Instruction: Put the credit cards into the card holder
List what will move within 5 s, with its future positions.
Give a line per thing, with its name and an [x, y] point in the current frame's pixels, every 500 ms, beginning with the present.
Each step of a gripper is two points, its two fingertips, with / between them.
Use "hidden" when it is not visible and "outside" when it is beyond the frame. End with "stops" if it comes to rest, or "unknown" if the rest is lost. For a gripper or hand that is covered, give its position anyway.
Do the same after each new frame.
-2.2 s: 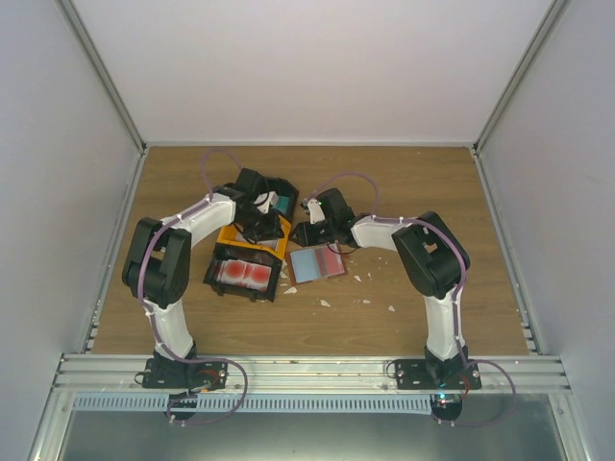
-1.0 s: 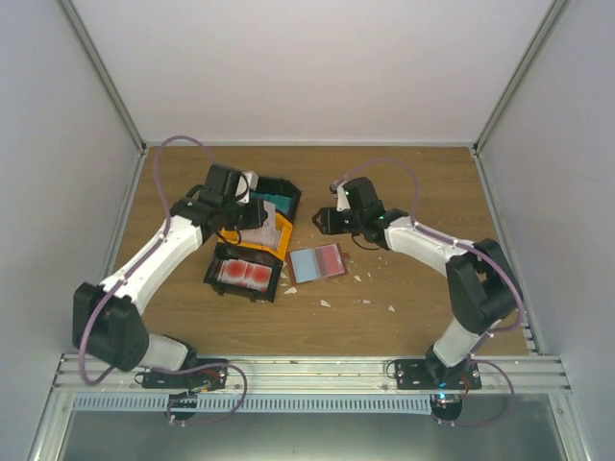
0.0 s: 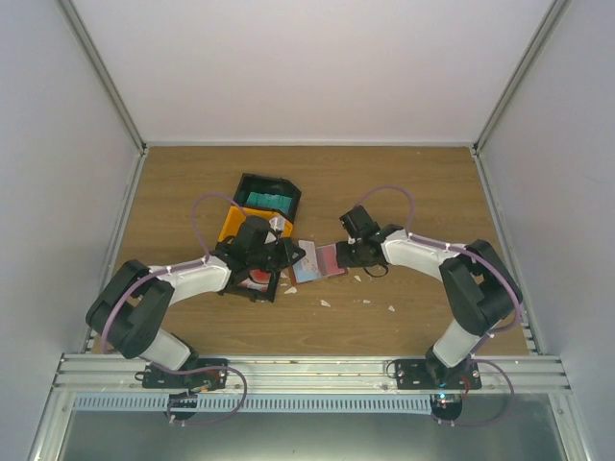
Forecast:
white floral credit card: [307, 256] [307, 262] [307, 263] [308, 261] [310, 263] [314, 263] [318, 262] [322, 261] stops
robot's left gripper: [304, 253]/[304, 253] [303, 258]/[303, 258] [303, 262]/[304, 262] [305, 258]/[305, 258] [307, 260]/[307, 260] [310, 260]/[310, 260] [314, 258]/[315, 258] [315, 259]/[316, 259] [317, 262]/[321, 260] [307, 265]/[323, 261] [307, 267]/[316, 265]

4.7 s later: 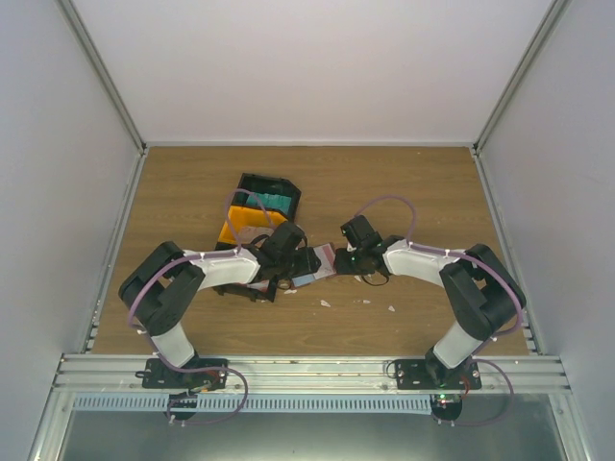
white floral credit card: [258, 235] [258, 235] [258, 235] [258, 235] hidden [258, 235] [258, 236] [260, 236] [261, 237] [266, 238] [271, 239]
yellow bin of white cards: [255, 233] [255, 233] [255, 233] [255, 233] [255, 233] [255, 233] [255, 234] [257, 234] [258, 235] [263, 235] [267, 236]
black bin of teal cards: [267, 198] [267, 198] [267, 198] [267, 198] [267, 198] [267, 198] [268, 198] [271, 198] [273, 199] [279, 200] [285, 201]
robot's left gripper: [303, 268]/[320, 263] [311, 266]/[317, 265] [322, 267]/[328, 266] [310, 246]/[331, 248] [278, 228]/[300, 228] [273, 228]/[296, 229] [279, 237]/[297, 238] [282, 237]/[294, 239] [283, 236]/[291, 237] stops
robot's right gripper: [334, 265]/[347, 265] [334, 265]/[345, 265] [335, 265]/[345, 265] [340, 246]/[355, 249] [335, 241]/[349, 243] [330, 243]/[344, 244] stops

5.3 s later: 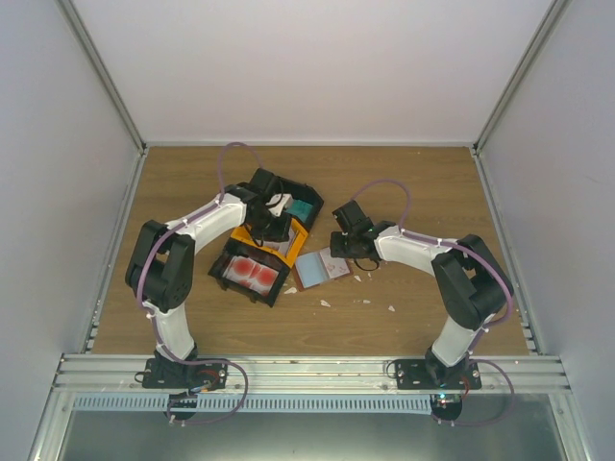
brown card holder with clear sleeves: [322, 267] [322, 267] [322, 267] [322, 267] [323, 267] [322, 266] [327, 262] [340, 257] [351, 255] stops
white floral credit card: [334, 262] [334, 262] [334, 262] [334, 262] [335, 262] [333, 261] [339, 260] [354, 257] [365, 256] stops
white floral credit card: [275, 239] [277, 224] [308, 205] [309, 218] [339, 231] [348, 254] [351, 259] [362, 255] [370, 255] [363, 255] [360, 253]
robot's left gripper: [287, 239]/[288, 239] [278, 220]/[278, 220] [304, 200]/[304, 200] [304, 214]/[305, 214] [295, 249]/[315, 250] [290, 286]/[317, 288] [299, 274]/[327, 275] [311, 264]/[334, 267] [320, 258]/[340, 262] stops
robot's right gripper: [333, 246]/[346, 247] [328, 232]/[344, 233] [314, 210]/[327, 209] [316, 214]/[316, 214] [343, 220]/[343, 220] [352, 252]/[352, 252] [352, 255]/[352, 255] [365, 249]/[365, 249] [374, 250]/[374, 250] [365, 251]/[365, 251] [362, 250]/[362, 250]

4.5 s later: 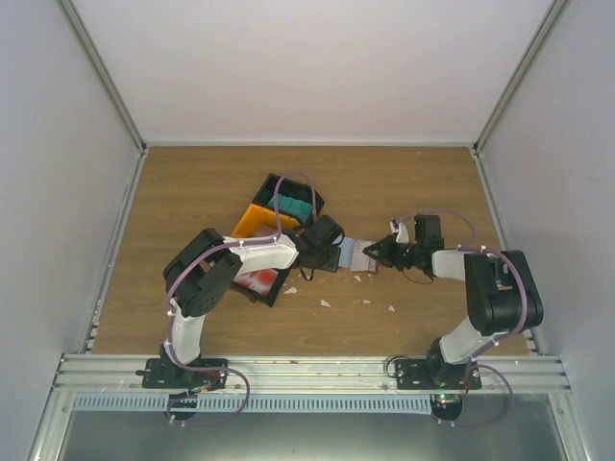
white floral credit card: [362, 255] [360, 253] [357, 250] [355, 249] [350, 248] [344, 248] stops
robot's right gripper: [365, 251]/[365, 251] [362, 250]/[362, 250] [360, 247]/[360, 247] [360, 243]/[360, 243] [351, 247]/[351, 247] [345, 244]/[346, 244] stops

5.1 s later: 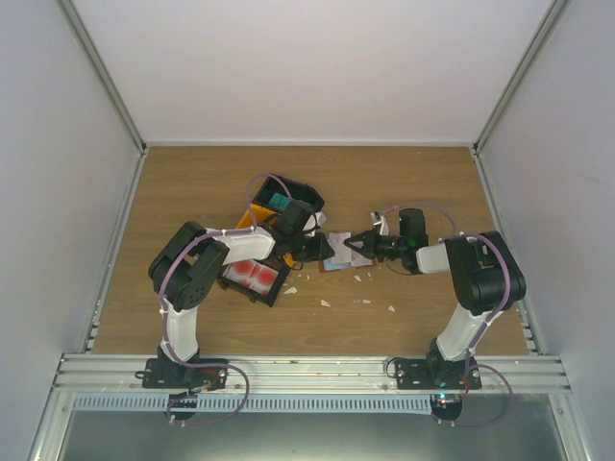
white floral credit card: [340, 248] [347, 251] [355, 250] [360, 249] [369, 245] [377, 244] [379, 243] [373, 242] [367, 238] stops
robot's left gripper: [329, 255]/[333, 254] [331, 253]/[332, 253] [331, 254]/[333, 254] [333, 252]/[347, 251] [346, 248]/[361, 248] [343, 253]/[359, 254] [343, 252]/[357, 253] [341, 250]/[348, 250] [345, 249]/[352, 249] [353, 253]/[360, 254] [333, 240]/[345, 241]
robot's right gripper: [345, 242]/[345, 242] [351, 246]/[351, 246] [359, 244]/[359, 244] [363, 247]/[363, 247] [376, 240]/[376, 240] [380, 240]/[382, 241] [382, 238]/[382, 238] [372, 236]/[372, 236] [359, 235]/[359, 235] [390, 223]/[390, 223] [368, 236]/[368, 236]

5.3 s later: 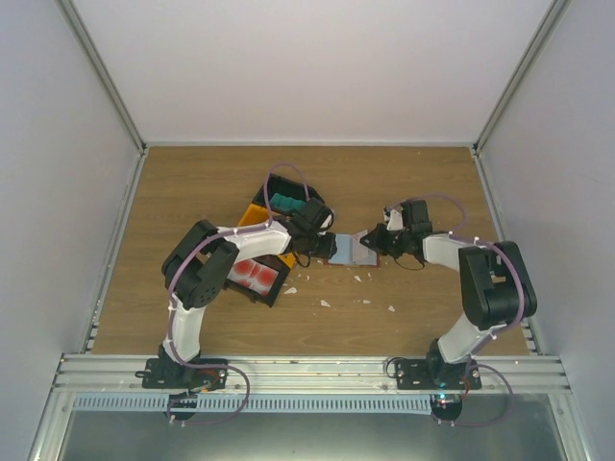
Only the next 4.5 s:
white floral credit card: [360, 245] [355, 244] [352, 243] [355, 245] [352, 246] [347, 246] [348, 248] [349, 251] stops
robot's right gripper: [362, 241]/[362, 241] [357, 241]/[357, 241] [354, 240]/[354, 240] [358, 243]/[358, 243] [354, 244]/[354, 244] [350, 243]/[350, 243] [347, 240]/[355, 246] [350, 247]/[364, 254] [345, 249]/[356, 254] [354, 238]/[371, 245]

